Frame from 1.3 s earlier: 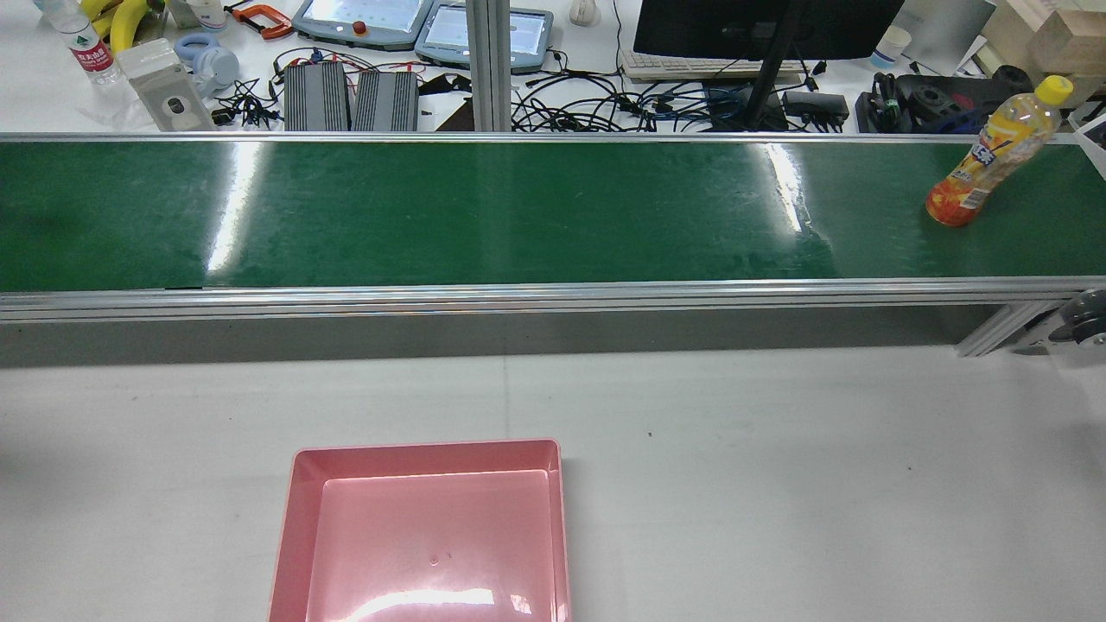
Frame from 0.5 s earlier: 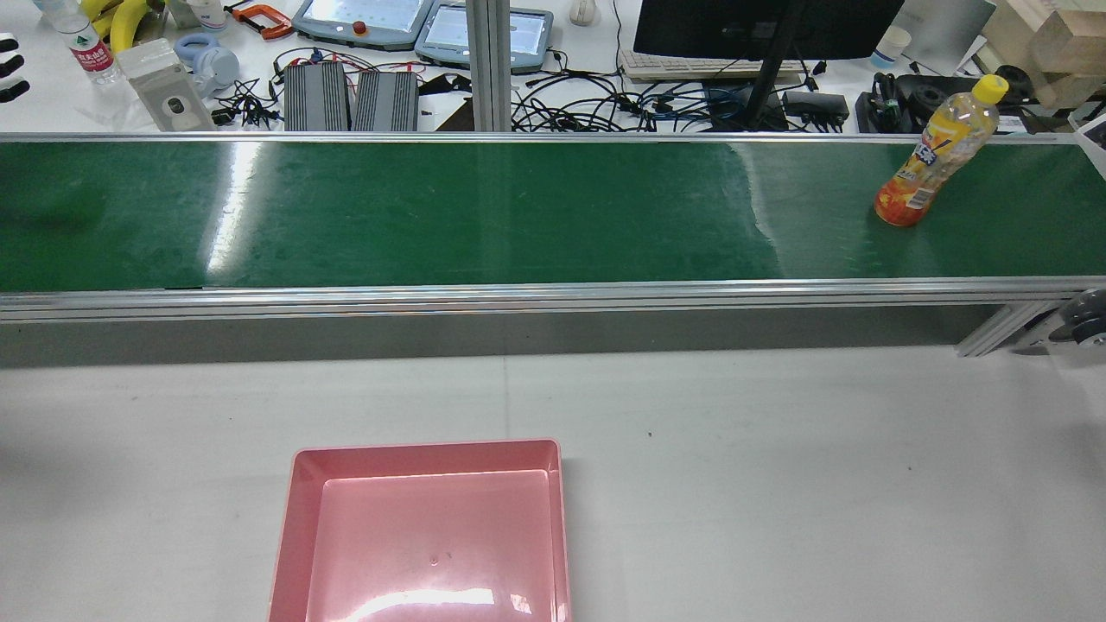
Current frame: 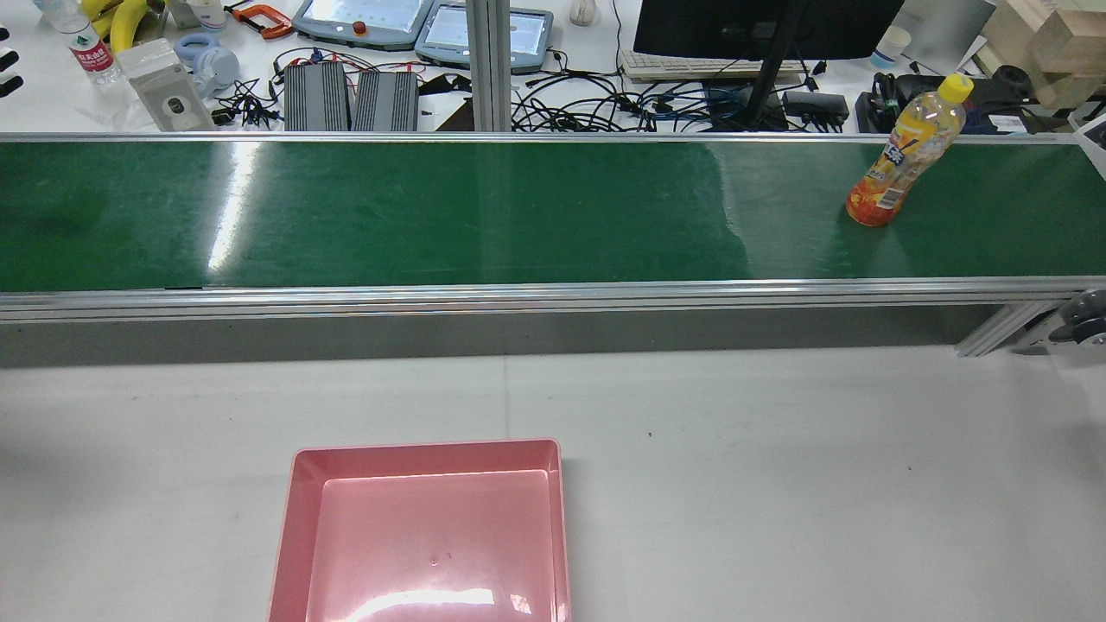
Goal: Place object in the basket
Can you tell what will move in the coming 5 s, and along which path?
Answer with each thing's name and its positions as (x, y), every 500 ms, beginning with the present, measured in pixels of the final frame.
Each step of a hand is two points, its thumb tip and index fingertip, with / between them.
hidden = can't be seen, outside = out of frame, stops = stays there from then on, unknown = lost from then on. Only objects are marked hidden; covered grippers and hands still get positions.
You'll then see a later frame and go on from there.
orange drink bottle with yellow cap: (905, 152) (874, 151) (842, 151) (809, 150) (766, 150) (724, 150) (688, 150) (652, 149) (618, 149) (588, 149) (559, 149)
black and white robot hand: (0, 121)/(9, 35) (0, 120)/(9, 33) (0, 119)/(10, 31) (0, 117)/(11, 29) (0, 112)/(18, 23) (0, 109)/(24, 19) (0, 108)/(25, 18) (0, 108)/(25, 16) (0, 106)/(29, 14) (0, 104)/(37, 10) (0, 101)/(46, 6)

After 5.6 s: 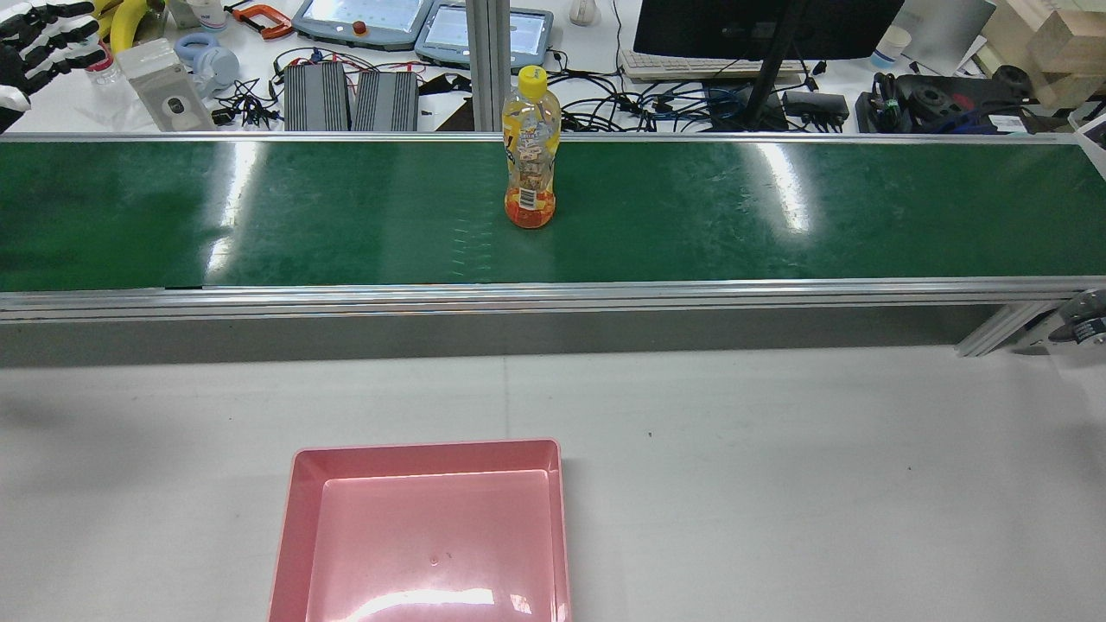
orange drink bottle with yellow cap: (531, 149) (481, 147) (420, 147) (383, 147) (349, 145) (315, 142) (302, 135) (298, 125) (320, 110) (434, 228) (526, 377)
black and white robot hand: (28, 105)/(92, 7) (127, 94)/(184, 1) (222, 121)/(275, 31) (249, 126)/(305, 35) (268, 132)/(328, 40) (283, 140)/(346, 45) (301, 139)/(346, 60) (321, 135)/(340, 78) (356, 127)/(365, 80) (469, 254)/(486, 205) (556, 409)/(580, 354)

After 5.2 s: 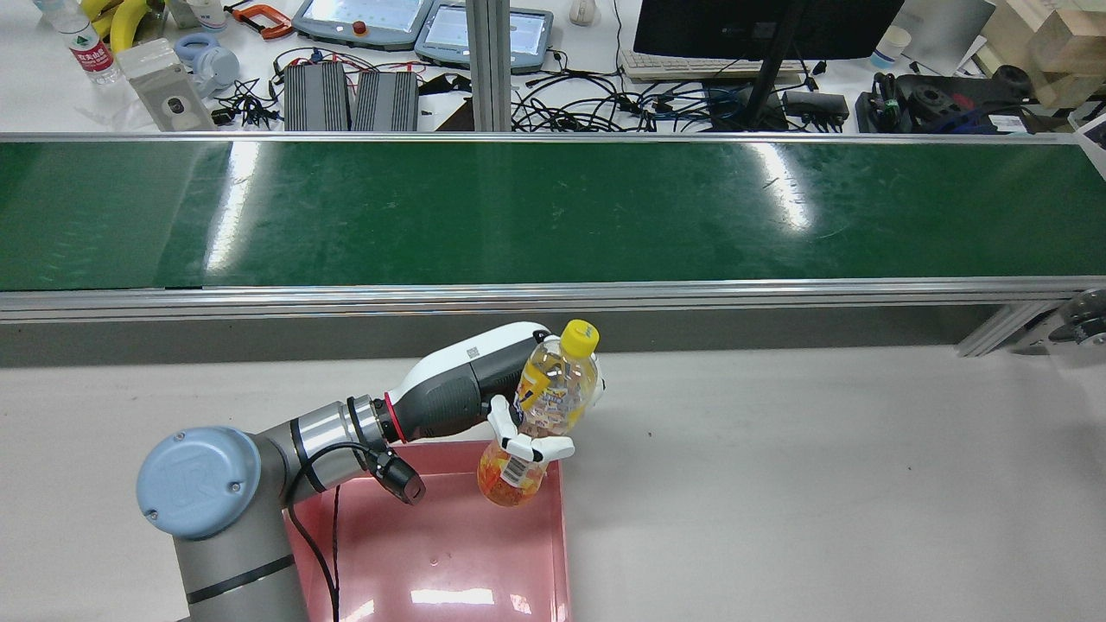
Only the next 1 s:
orange drink bottle with yellow cap: (543, 413) (491, 468) (422, 420)
black and white robot hand: (572, 447)/(596, 390) (515, 511)/(565, 436) (399, 499)/(475, 380)

